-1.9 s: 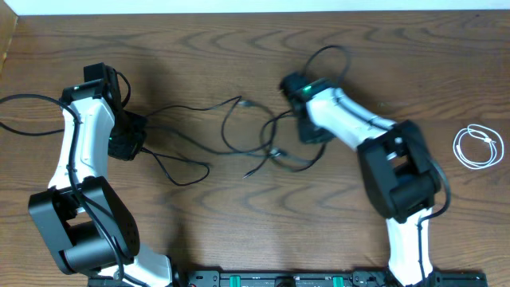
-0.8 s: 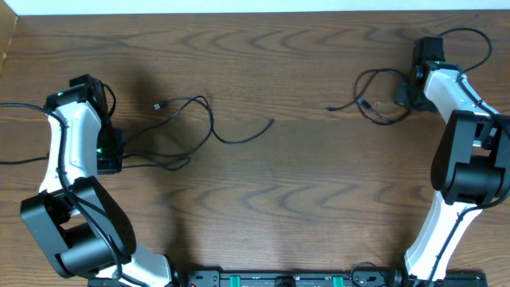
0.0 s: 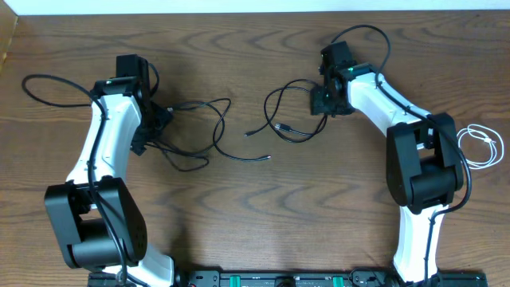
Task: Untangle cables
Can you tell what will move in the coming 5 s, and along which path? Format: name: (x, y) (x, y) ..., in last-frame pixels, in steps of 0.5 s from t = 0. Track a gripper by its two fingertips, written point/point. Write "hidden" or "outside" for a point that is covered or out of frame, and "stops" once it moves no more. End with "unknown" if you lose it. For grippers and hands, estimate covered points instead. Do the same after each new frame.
short black cable: (293, 113) (293, 113) (293, 113) (294, 114) (293, 114) (293, 114) (287, 117) (280, 121) (274, 114) (293, 93) (292, 105)
long black cable: (196, 138) (194, 141) (175, 155) stops
robot's left gripper: (141, 146)/(161, 125) (133, 145)/(160, 120) (111, 136)/(141, 102) stops
robot's right gripper: (313, 108)/(333, 108) (313, 110)/(338, 110) (318, 115)/(340, 115) (321, 124)/(339, 124) (284, 148)/(298, 138) (283, 151)/(295, 139) (287, 147)/(287, 147) (283, 134)/(283, 134) (298, 98)/(298, 98) (315, 86)/(315, 86) (314, 94)/(314, 94)

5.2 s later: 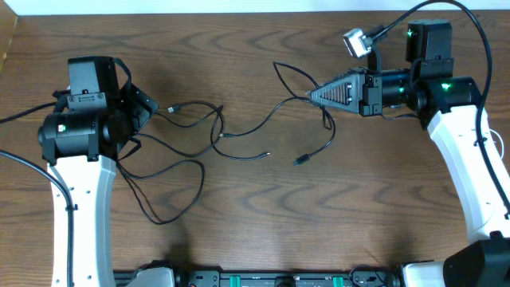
short black cable: (293, 110) (292, 89) (296, 111) (299, 110) (301, 110) (302, 108) (304, 109) (312, 120) (320, 131) (323, 144) (322, 153)
robot's left gripper: (112, 138)/(142, 104) (114, 135)/(144, 101) (168, 143)/(191, 128) (228, 132)/(248, 124) (241, 138)/(262, 125) (247, 126)/(267, 110) (256, 126)/(266, 118) (280, 108)/(281, 107) (295, 110)/(296, 109) (309, 120)/(309, 119) (317, 124)/(317, 123)
robot's right gripper: (313, 96)/(313, 96) (313, 81)/(313, 81) (313, 86)/(313, 86) (313, 86)/(313, 86) (313, 86)/(313, 86) (313, 86)/(313, 86) (313, 86)/(313, 86) (311, 82)/(311, 82) (304, 99)/(304, 99) (295, 103)/(295, 103) (291, 104)/(312, 100)

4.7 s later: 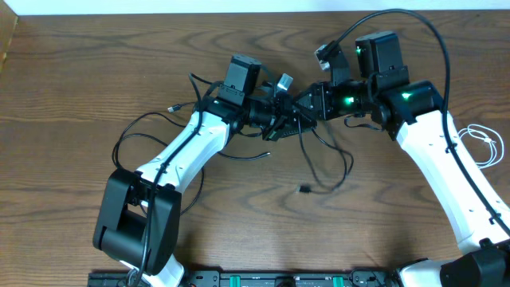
short black cable: (323, 150) (322, 155) (312, 147) (311, 145) (309, 144) (308, 146) (307, 148) (306, 151) (303, 156) (316, 150) (331, 150)
robot's left gripper: (315, 125)/(316, 124) (317, 123)/(318, 122) (303, 113)/(303, 112) (303, 113)/(304, 112) (303, 113)/(304, 112) (303, 113)/(304, 112) (303, 113)/(304, 112) (303, 113)/(304, 112) (303, 113)/(304, 112) (297, 125)/(311, 99) (291, 129)/(308, 105)
robot's right gripper: (292, 102)/(299, 100) (296, 109)/(318, 106) (306, 125)/(328, 118) (311, 125)/(339, 114) (320, 118)/(353, 110) (333, 114)/(364, 109) (310, 139)/(333, 121) (315, 134)/(320, 129) (316, 132)/(318, 130) (346, 120)/(346, 120) (382, 122)/(382, 122)

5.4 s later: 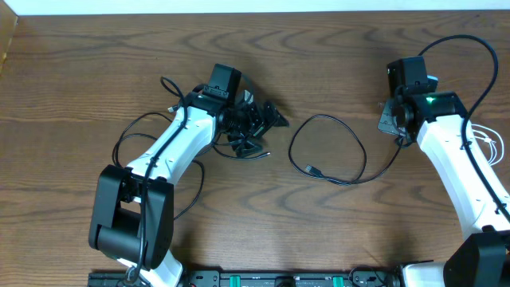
short black cable: (343, 155) (335, 159) (328, 162) (327, 164) (325, 165) (325, 165) (327, 165) (330, 164) (331, 163) (331, 163) (348, 154)
robot's left gripper: (262, 147)/(287, 124) (259, 152)/(287, 134) (241, 173)/(277, 164) (237, 171)/(274, 164) stops
robot's right gripper: (404, 123)/(404, 123) (388, 124)/(388, 124) (366, 147)/(370, 148) (351, 163)/(371, 166) (344, 162)/(365, 165) (336, 162)/(355, 165) (355, 162)/(355, 162) (352, 160)/(362, 162) (343, 157)/(364, 160) (334, 159)/(351, 161) (370, 153)/(370, 153)

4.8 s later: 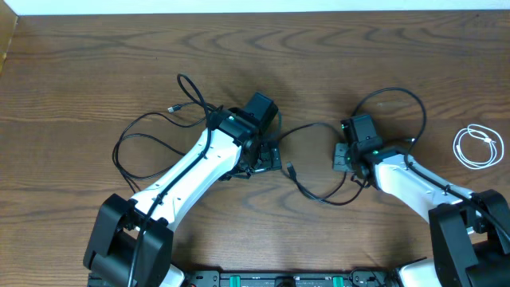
short black cable: (331, 163) (368, 142) (381, 130) stops
long black cable: (175, 155) (175, 155) (175, 155) (175, 155) (175, 156) (175, 160) (186, 159) (233, 135) (298, 97) (309, 89) (309, 89)
robot's left gripper: (234, 172)/(271, 165) (239, 165)/(276, 158) (224, 141)/(259, 127) (122, 147)/(143, 113) (124, 190)/(143, 156) (129, 194)/(147, 162) (155, 168)/(170, 140) (171, 152)/(180, 129) (140, 176)/(165, 154) (124, 185)/(153, 163) (123, 185)/(152, 164)
robot's right gripper: (347, 157)/(347, 157) (399, 133)/(399, 133) (325, 85)/(360, 87) (229, 102)/(258, 85) (184, 136)/(206, 111) (187, 169)/(207, 144) (199, 173)/(214, 153) (248, 141)/(248, 141) (314, 113)/(315, 113) (325, 103)/(359, 106) (325, 103)/(359, 106)

